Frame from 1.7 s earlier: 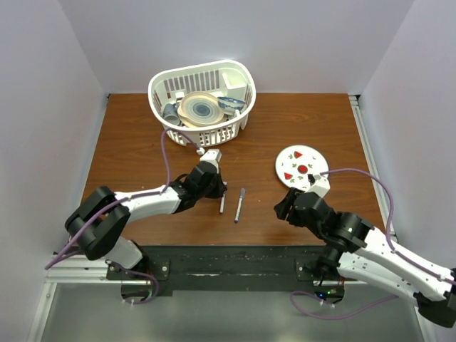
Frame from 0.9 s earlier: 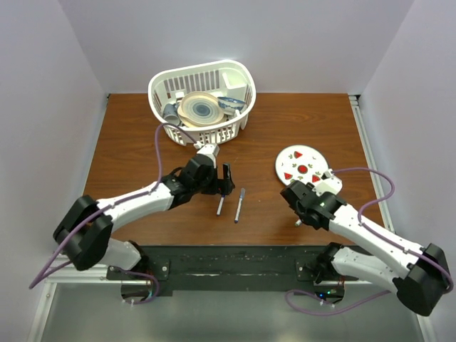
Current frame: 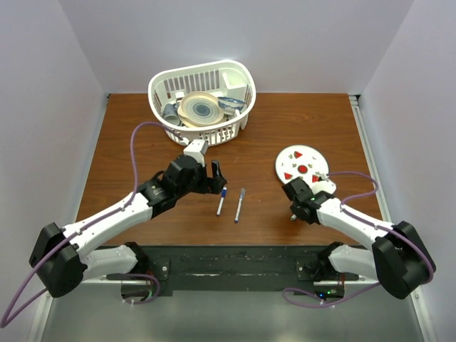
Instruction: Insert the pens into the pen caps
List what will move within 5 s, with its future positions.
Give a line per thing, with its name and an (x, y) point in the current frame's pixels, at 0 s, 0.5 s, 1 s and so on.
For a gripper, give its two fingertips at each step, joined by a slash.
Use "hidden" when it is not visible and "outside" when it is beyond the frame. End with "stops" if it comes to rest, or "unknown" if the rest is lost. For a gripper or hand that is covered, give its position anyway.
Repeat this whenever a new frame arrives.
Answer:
white pen with green tip: (302, 209) (269, 203) (251, 198) (247, 199) (247, 201) (251, 201) (256, 199) (258, 199) (259, 199) (258, 200) (249, 206)
robot's left gripper: (204, 178)/(225, 181) (220, 177)/(237, 180) (243, 183)/(253, 184) (254, 186)/(255, 186) (255, 187)/(256, 188) (225, 174)/(233, 169) (195, 191)/(200, 183) (198, 195)/(203, 185) (203, 194)/(205, 188) (204, 193)/(204, 193) (231, 183)/(231, 183)
robot's right gripper: (299, 210)/(299, 210) (272, 204)/(272, 204) (250, 196)/(250, 196) (246, 198)/(248, 198) (241, 206)/(241, 206) (244, 205)/(245, 205) (249, 205)/(250, 205) (251, 206)/(252, 206) (252, 206)/(253, 206) (253, 206)/(254, 206) (243, 215)/(244, 214)

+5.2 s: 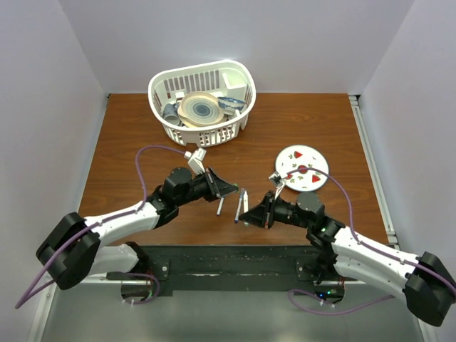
white pen with green tip: (246, 208) (245, 209) (245, 209) (246, 210) (248, 214) (250, 210) (251, 211) (252, 213) (252, 214) (252, 216) (246, 214)
green pen cap: (235, 186) (239, 183) (241, 184) (244, 189) (247, 196) (250, 193) (251, 193) (251, 195) (251, 197) (252, 199) (243, 198)
robot's left gripper: (236, 187)/(236, 187) (242, 183)/(242, 183) (242, 185)/(242, 185) (245, 190)/(245, 190) (249, 200)/(249, 200) (247, 202)/(249, 214) (251, 191)/(255, 205) (256, 190)/(258, 201) (260, 190)/(261, 197) (262, 195)/(262, 195) (252, 193)/(252, 193)
robot's right gripper: (239, 217)/(240, 216) (239, 218)/(240, 217) (238, 219)/(239, 218) (239, 218)/(239, 218) (244, 224)/(244, 223) (245, 216)/(245, 215) (244, 222)/(245, 220) (244, 225)/(244, 223) (245, 227)/(245, 225) (245, 227)/(245, 226) (240, 222)/(241, 221)

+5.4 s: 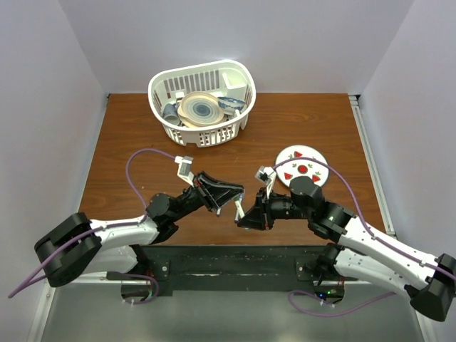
white pen with green tip: (241, 212) (240, 214) (240, 214) (243, 216) (246, 219) (242, 209) (240, 205) (226, 205) (203, 200) (201, 206) (201, 206)
green pen cap: (235, 196) (233, 198) (234, 198) (235, 202) (235, 206) (228, 196) (228, 192) (234, 196) hidden (205, 192) (205, 192)
robot's left gripper: (244, 192)/(244, 192) (243, 193)/(243, 194) (244, 193)/(244, 194) (247, 194)/(247, 195) (244, 201)/(244, 202) (232, 190)/(232, 190) (233, 180)/(233, 181) (229, 175)/(230, 175) (200, 187)/(201, 187) (198, 179)/(208, 179) (190, 157)/(209, 167)
robot's right gripper: (238, 220)/(239, 219) (237, 222)/(237, 221) (236, 221)/(236, 220) (241, 220)/(242, 218) (245, 224)/(246, 222) (231, 210)/(231, 208) (234, 200)/(234, 198) (256, 209)/(263, 194) (260, 214)/(270, 200) (266, 210)/(280, 199) (277, 201)/(297, 196)

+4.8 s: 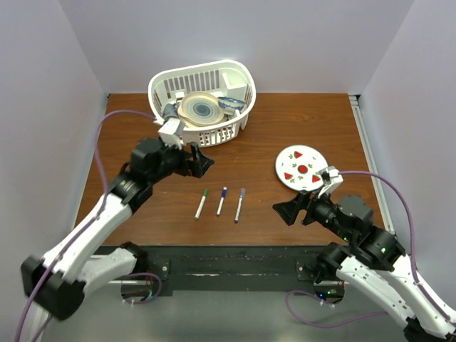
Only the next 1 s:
robot's left gripper: (192, 155)/(212, 161) (189, 173)/(206, 186) (188, 176)/(205, 189)
robot's right gripper: (274, 204)/(293, 198) (276, 196)/(297, 194) (273, 192)/(294, 190)

